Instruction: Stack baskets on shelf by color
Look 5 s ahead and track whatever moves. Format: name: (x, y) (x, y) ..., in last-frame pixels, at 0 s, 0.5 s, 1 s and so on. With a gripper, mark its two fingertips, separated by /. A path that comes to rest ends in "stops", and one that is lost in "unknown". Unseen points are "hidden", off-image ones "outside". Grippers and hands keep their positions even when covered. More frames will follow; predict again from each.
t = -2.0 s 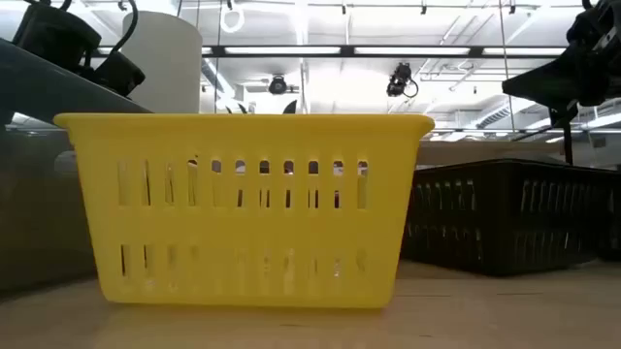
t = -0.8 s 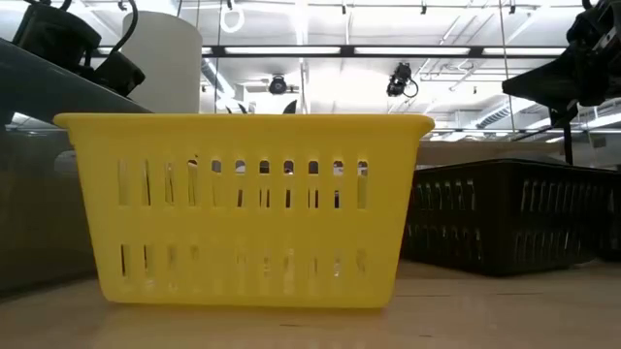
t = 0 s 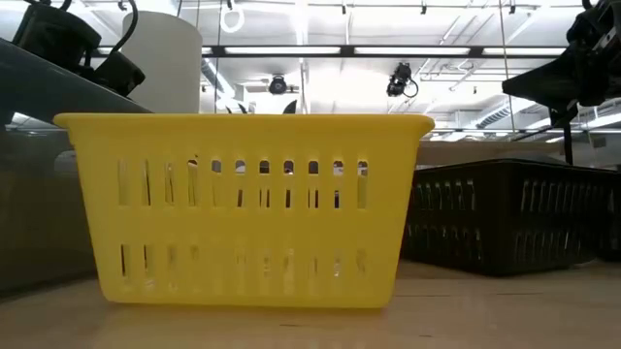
robot's left gripper: (186, 144)/(186, 144) (186, 144)/(186, 144) (186, 144)/(186, 144) (186, 144)/(186, 144) (186, 144)/(186, 144) (186, 144)/(186, 144) (186, 144)/(186, 144) (197, 82)/(197, 77) (189, 26)/(188, 22) outside outside
robot's right gripper: (501, 87)/(500, 89) (501, 87)/(500, 88) (501, 87)/(500, 88) (501, 87)/(500, 89) (498, 76)/(498, 78) (506, 12)/(505, 15) outside outside outside (414, 14)/(414, 15) outside

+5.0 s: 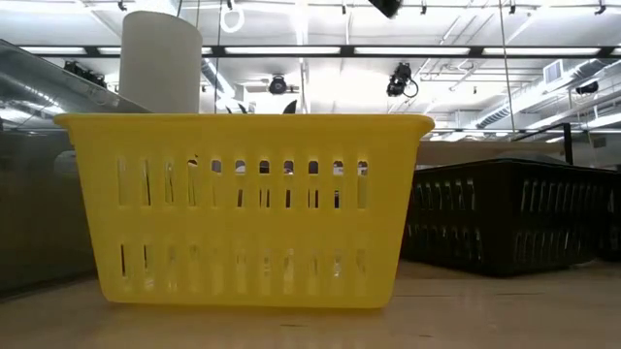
clear gray plastic bin: hidden hidden hidden hidden hidden hidden hidden hidden (342, 35) (392, 42) (474, 66)
robot's right gripper: outside (261, 3)/(262, 10) (245, 101)/(246, 113) (247, 162)/(245, 167) (255, 188)/(254, 188) (268, 192)/(268, 192) (268, 135)/(268, 135) (290, 60)/(290, 60) outside outside outside

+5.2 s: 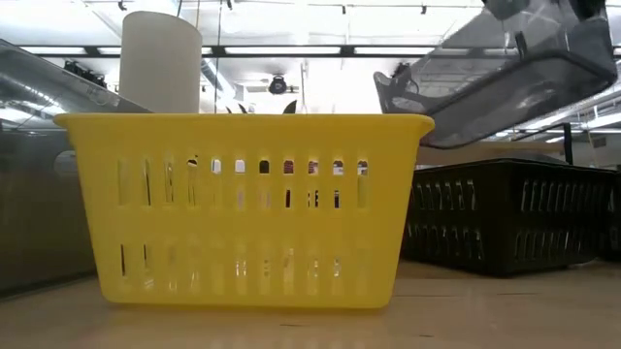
clear gray plastic bin: (506, 80) (504, 85) (499, 99) (494, 118) (494, 129) (502, 153) (507, 166) (508, 174) stops
robot's right gripper: (589, 13)/(588, 14) (600, 34)/(599, 35) (575, 66)/(575, 66) (577, 102)/(576, 102) (552, 97)/(551, 97) (580, 134)/(576, 135) (591, 133)/(573, 137) (598, 132)/(561, 141) (587, 101)/(552, 113) (479, 34)/(460, 46) outside/(413, 15)

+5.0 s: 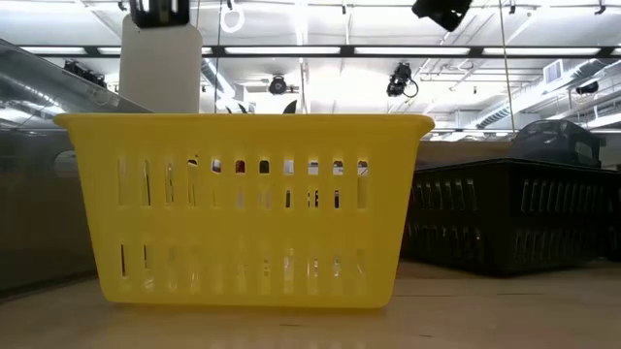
yellow slotted basket: (244, 207) (244, 207) (244, 207) (244, 207) (244, 207) (244, 207) (244, 207) (244, 207) (244, 207) (251, 207) (260, 207)
clear gray plastic bin: (508, 174) (508, 174) (508, 174) (516, 174) (524, 174) stops
clear gray plastic bin: (56, 174) (56, 174) (56, 174) (56, 174) (56, 174) (56, 174) (56, 174) (56, 174) (56, 173) (66, 150) (92, 92)
robot's left gripper: outside (216, 56)/(224, 25) (217, 38)/(225, 3) (229, 23)/outside (150, 64)/(152, 30) outside outside outside outside outside outside
robot's right gripper: outside/(413, 15) outside/(431, 1) (545, 121)/(527, 126) (548, 164)/(527, 166) (461, 42)/(448, 56) (457, 15)/(444, 32) (448, 4)/(435, 23) (449, 3)/(436, 22) (449, 4)/(436, 22) (442, 11)/(430, 29) (425, 19)/(420, 38)

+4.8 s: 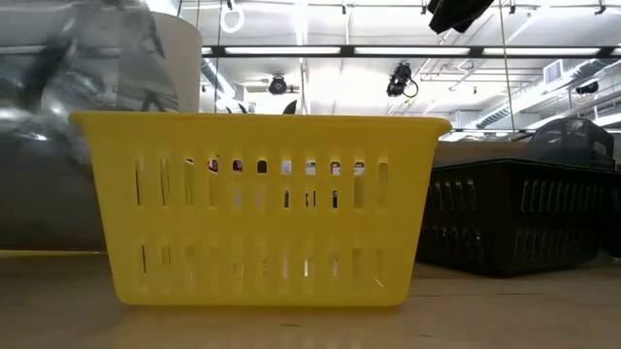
clear gray plastic bin: (80, 121) (139, 58) (286, 43) (324, 68) (334, 58) (341, 50) (338, 50) (380, 56) (422, 62) (454, 69) (480, 78)
robot's left gripper: outside outside outside (338, 36)/(338, 35) (326, 14)/(326, 14) (326, 12)/(326, 12) (322, 9)/(322, 9) outside outside outside outside
robot's right gripper: (440, 15)/(430, 33) outside/(399, 14) (386, 14)/(391, 27) (366, 23)/(373, 37) (357, 3)/(361, 16) (354, 42)/(359, 55) (361, 67)/(365, 76) (361, 72)/(362, 73) (364, 68)/(364, 69) (397, 61)/(397, 61) (401, 66)/(401, 66)

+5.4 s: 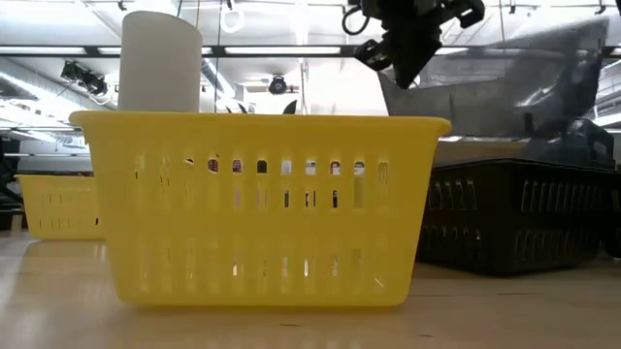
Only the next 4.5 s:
clear gray plastic bin: (501, 85) (512, 118) (517, 139) (518, 146) stops
robot's right gripper: (402, 87)/(402, 87) (403, 112)/(402, 112) (416, 116)/(403, 122) (420, 97)/(407, 103) (449, 23)/(442, 40) outside/(451, 12) outside/(450, 12) (483, 36)/(465, 51) (506, 75)/(474, 86) (591, 63)/(539, 84)

